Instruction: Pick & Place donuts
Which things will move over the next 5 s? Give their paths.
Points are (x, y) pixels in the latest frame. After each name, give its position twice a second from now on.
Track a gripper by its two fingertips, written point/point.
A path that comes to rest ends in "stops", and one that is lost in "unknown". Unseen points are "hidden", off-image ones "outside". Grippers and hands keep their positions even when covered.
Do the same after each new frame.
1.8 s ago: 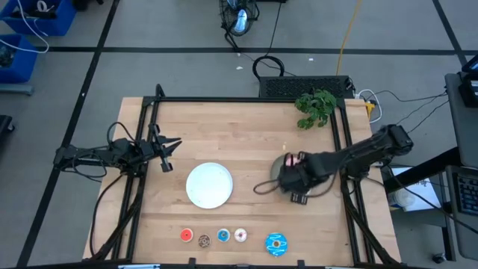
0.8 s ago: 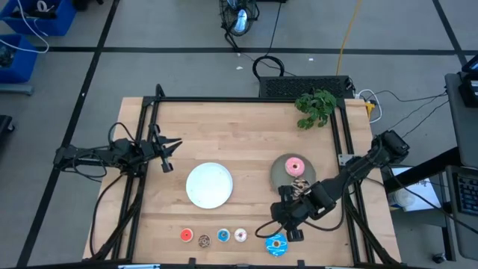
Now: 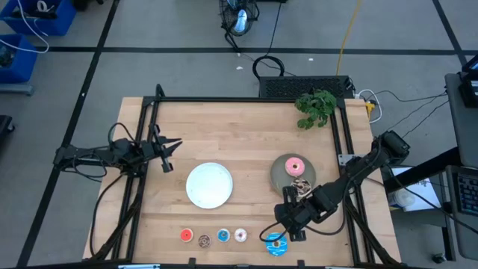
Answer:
robot's right gripper: (280, 219)/(280, 219) (280, 219)/(280, 219) (278, 221)/(278, 221) (272, 226)/(272, 226) (277, 244)/(277, 244) (274, 240)/(274, 240) (274, 240)/(274, 240) (275, 243)/(275, 233) (274, 250)/(273, 232) (274, 246)/(273, 230) (273, 241)/(273, 231)

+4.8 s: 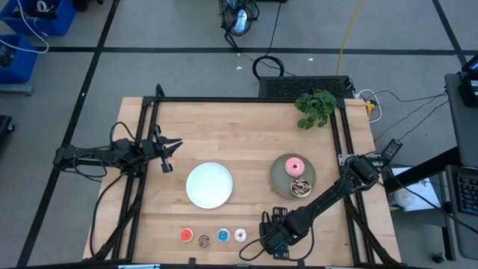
large blue donut: (276, 244) (276, 235) (276, 225) (275, 218) (275, 219) (274, 220) (274, 219) hidden (273, 170) (278, 176) (279, 179)
robot's right gripper: (273, 245)/(273, 230) (274, 236)/(274, 235) (272, 219)/(272, 219) (275, 211)/(275, 211) (273, 212)/(273, 212) (272, 211)/(272, 210) (268, 204)/(268, 204) (266, 179)/(266, 179) (273, 163)/(273, 163) (275, 173)/(275, 173) (275, 177)/(275, 177)

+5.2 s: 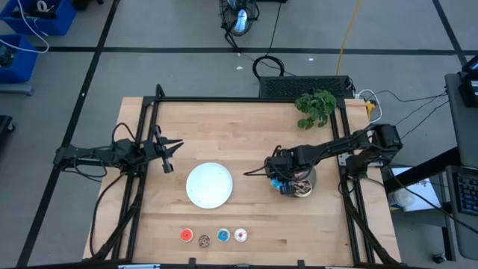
robot's left gripper: (184, 140)/(185, 142) (184, 140)/(185, 142) (184, 140)/(185, 142) (184, 140)/(185, 142) (182, 138)/(183, 141) (182, 135)/(182, 137) (184, 140)/(184, 142) (194, 144)/(195, 146) (191, 184)/(191, 187) (189, 219)/(189, 222) (188, 226)/(186, 242)
robot's right gripper: (276, 176)/(276, 176) (276, 178)/(276, 172) (277, 176)/(277, 165) (275, 179)/(275, 178) (290, 163)/(290, 163) (300, 164)/(300, 164) (298, 161)/(298, 161) (297, 165)/(297, 165) stops

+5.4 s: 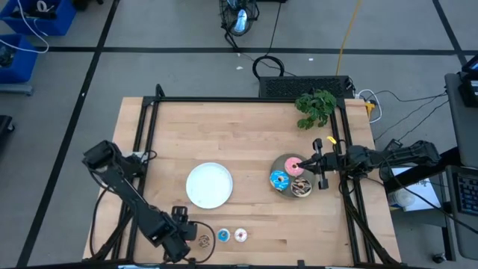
robot's left gripper: (187, 227)/(184, 245) (187, 227)/(183, 244) (186, 225)/(183, 242) (188, 227)/(184, 244) (190, 226)/(186, 243) (192, 226)/(186, 242) (192, 230)/(189, 239) (197, 209)/(195, 220) (210, 178)/(207, 189) (214, 169)/(212, 179) (214, 169)/(212, 180)

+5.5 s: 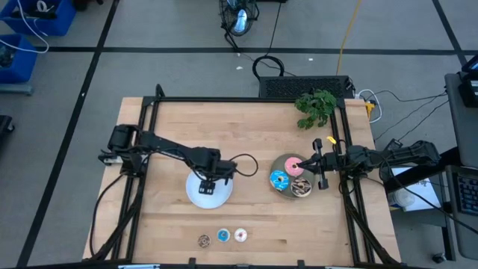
robot's left gripper: (214, 166)/(211, 182) (223, 182)/(220, 198) (216, 214)/(216, 215) (210, 234)/(210, 234) (211, 238)/(211, 240) (214, 235)/(211, 248) (211, 234)/(207, 252) (210, 232)/(207, 251) (208, 235)/(206, 253) stops

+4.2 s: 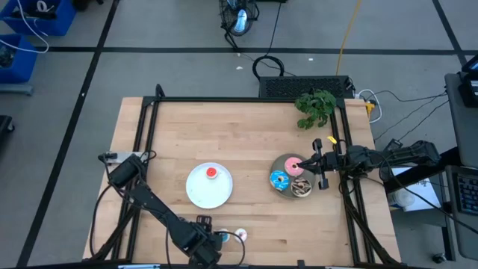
robot's left gripper: (208, 236)/(205, 254) (208, 234)/(204, 252) (207, 234)/(203, 250) (207, 237)/(204, 249) (210, 228)/(207, 240) (219, 205)/(215, 218) (208, 178)/(207, 190) (195, 179)/(196, 191) (202, 181)/(203, 192) (207, 181)/(206, 192) (203, 183)/(203, 193)

